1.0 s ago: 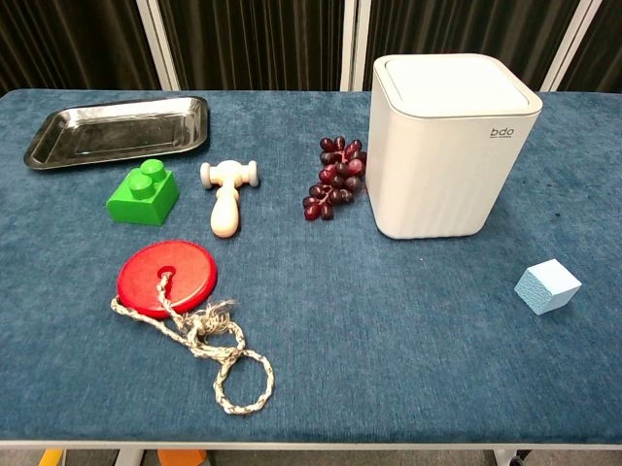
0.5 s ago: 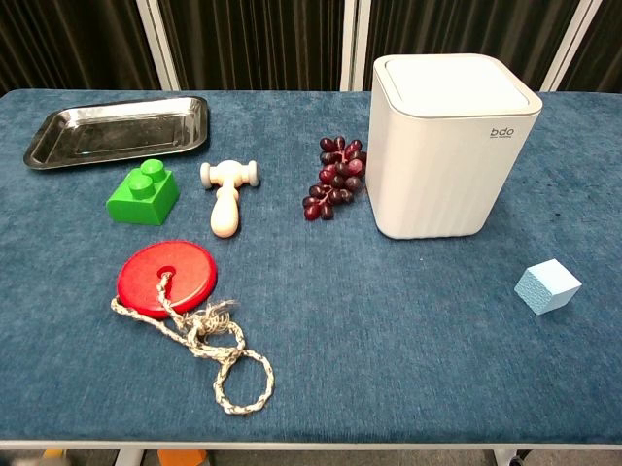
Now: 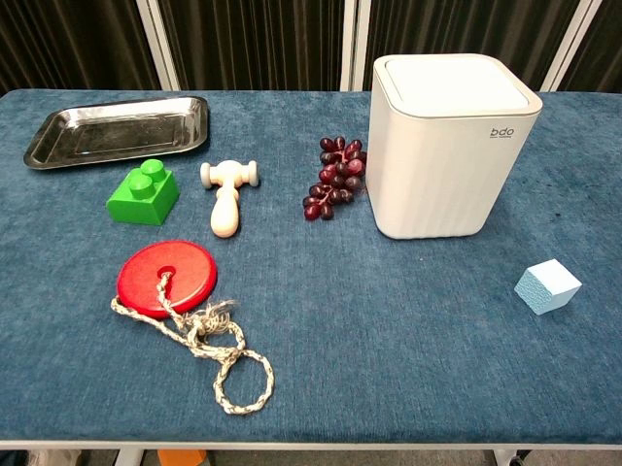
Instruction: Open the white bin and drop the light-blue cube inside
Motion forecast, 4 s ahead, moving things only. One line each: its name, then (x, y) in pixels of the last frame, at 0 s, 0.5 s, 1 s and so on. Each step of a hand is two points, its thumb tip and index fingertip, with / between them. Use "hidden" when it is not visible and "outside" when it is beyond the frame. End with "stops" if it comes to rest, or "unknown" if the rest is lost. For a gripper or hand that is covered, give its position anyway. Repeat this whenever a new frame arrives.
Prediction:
white bin with hinged lid: (445, 144) (445, 144) (446, 139) (444, 124) stops
light-blue cube: (547, 286) (547, 286) (547, 286) (547, 286) (547, 286) (547, 286) (563, 204) (582, 88) hidden
right robot hand: outside (522, 174)/(490, 94) (530, 162)/(491, 52) outside (596, 327)/(518, 232) (565, 315)/(511, 259) (566, 228)/(536, 192) (585, 118)/(557, 73) outside

